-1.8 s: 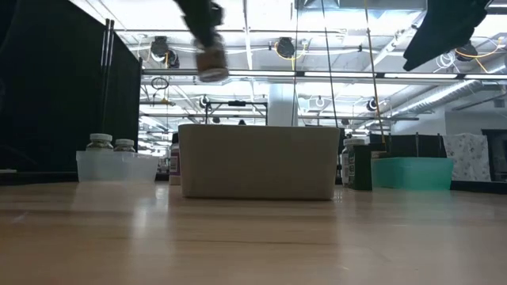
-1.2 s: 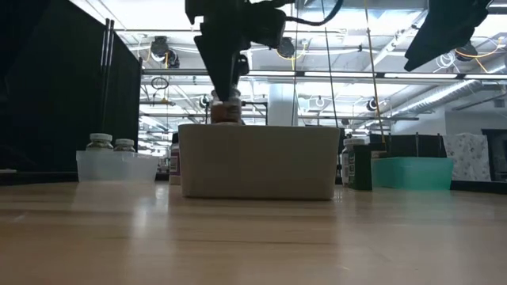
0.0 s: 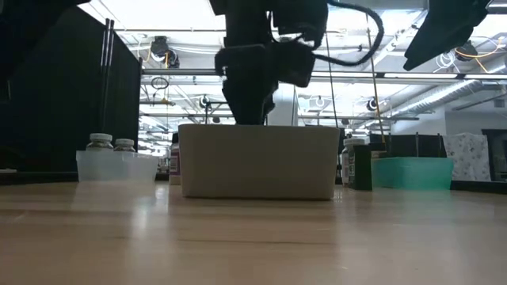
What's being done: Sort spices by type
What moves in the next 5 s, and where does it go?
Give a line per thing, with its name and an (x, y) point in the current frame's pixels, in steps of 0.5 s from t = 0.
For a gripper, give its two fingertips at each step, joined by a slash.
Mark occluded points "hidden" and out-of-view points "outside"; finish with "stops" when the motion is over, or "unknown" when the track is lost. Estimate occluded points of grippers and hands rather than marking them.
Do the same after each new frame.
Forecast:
black spice box: (360, 168) (360, 168) (360, 168) (360, 168) (360, 168) (360, 168) (361, 168) (359, 168) (358, 132) (367, 117) (380, 133)
robot's left gripper: (255, 157)/(252, 155) (257, 160)/(254, 159) (264, 89)/(261, 88) (229, 39)/(224, 31) outside (183, 20)/(173, 14) (171, 16)/(161, 12) (170, 15)/(160, 10) (170, 15)/(160, 10) (172, 11)/(162, 6) (172, 11)/(162, 6)
robot's right gripper: (407, 60)/(406, 69) (406, 60)/(406, 69) (400, 59)/(404, 69) (377, 81)/(393, 90) (355, 95)/(377, 103) (348, 124)/(369, 126) (350, 147)/(372, 146) (350, 159)/(366, 159) (351, 137)/(360, 137) (382, 98)/(391, 98) (407, 113)/(415, 110)

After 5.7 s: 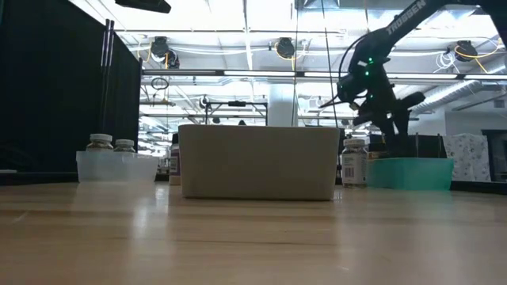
robot's left gripper: (171, 12)/(162, 7) (171, 12)/(162, 7) (171, 12)/(162, 7) (171, 12)/(162, 6) (168, 18)/outside outside outside outside outside outside outside
robot's right gripper: (399, 141)/(405, 139) (395, 145)/(402, 143) (396, 145)/(404, 141) (371, 112)/(375, 111) (345, 81)/(345, 81) (343, 63)/(343, 63) (348, 53)/(348, 53) (342, 57)/(342, 57) (340, 58)/(340, 58) stops

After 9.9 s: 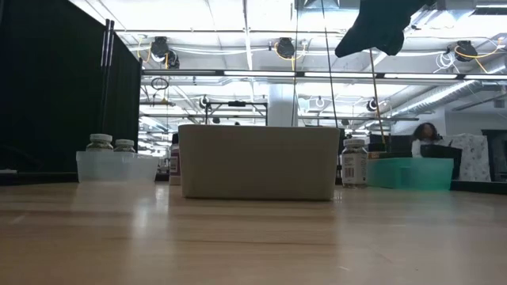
slim dark spice container with tan label: hidden hidden hidden hidden hidden (19, 48) (91, 58) (210, 76) (257, 105) (253, 127) hidden
robot's left gripper: outside outside outside outside outside outside (171, 28)/(163, 9) (238, 62)/(240, 57) (251, 96)/(254, 95) (247, 116)/(251, 116) (249, 136)/(252, 136)
robot's right gripper: (337, 55)/(337, 55) (337, 55)/(337, 55) (337, 55)/(337, 55) (337, 55)/(337, 55) (337, 55)/(337, 55) (337, 55)/(337, 55) (362, 80)/(362, 80) (371, 87)/(371, 87) stops

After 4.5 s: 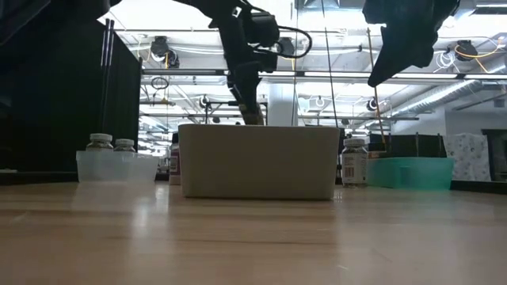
robot's left gripper: (247, 116)/(251, 116) (249, 136)/(252, 136) (254, 137)/(257, 138) (247, 114)/(250, 113) (253, 66)/(253, 57) (189, 30)/(194, 13) (146, 34)/(146, 25) (163, 67)/(161, 72) (195, 84)/(196, 83) (170, 112)/(170, 111) (178, 130)/(173, 129)
robot's right gripper: (370, 86)/(370, 86) (370, 86)/(370, 86) (370, 86)/(370, 86) (368, 85)/(368, 85) (376, 96)/(376, 96) (369, 94)/(369, 94) (361, 90)/(361, 90) (342, 96)/(342, 96) (342, 97)/(342, 97) (340, 95)/(340, 95) (337, 94)/(337, 94)

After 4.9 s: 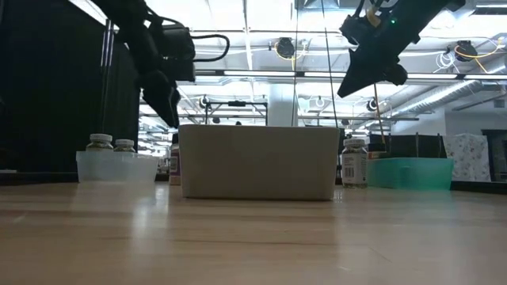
spice bottle with purple label: (178, 159) (178, 159) (179, 159) (183, 151) (201, 108) (220, 71) (247, 57) (275, 43) (297, 29) (301, 13) (299, 13)
robot's left gripper: (177, 130)/(171, 129) (186, 127)/(183, 127) (183, 146)/(181, 147) (186, 153)/(184, 153) (186, 134)/(182, 132) (219, 61)/(214, 54) (257, 34)/(252, 26) (277, 42)/(276, 35) (286, 21)/(285, 12) (289, 5)/outside outside
robot's right gripper: (339, 95)/(339, 95) (336, 92)/(336, 92) (336, 92)/(336, 92) (336, 92)/(336, 92) (335, 91)/(335, 91) (322, 75)/(322, 75) (332, 27)/(332, 27) (335, 21)/(334, 24) (318, 15)/(316, 36) (308, 20)/(307, 37) (307, 22)/(306, 31)

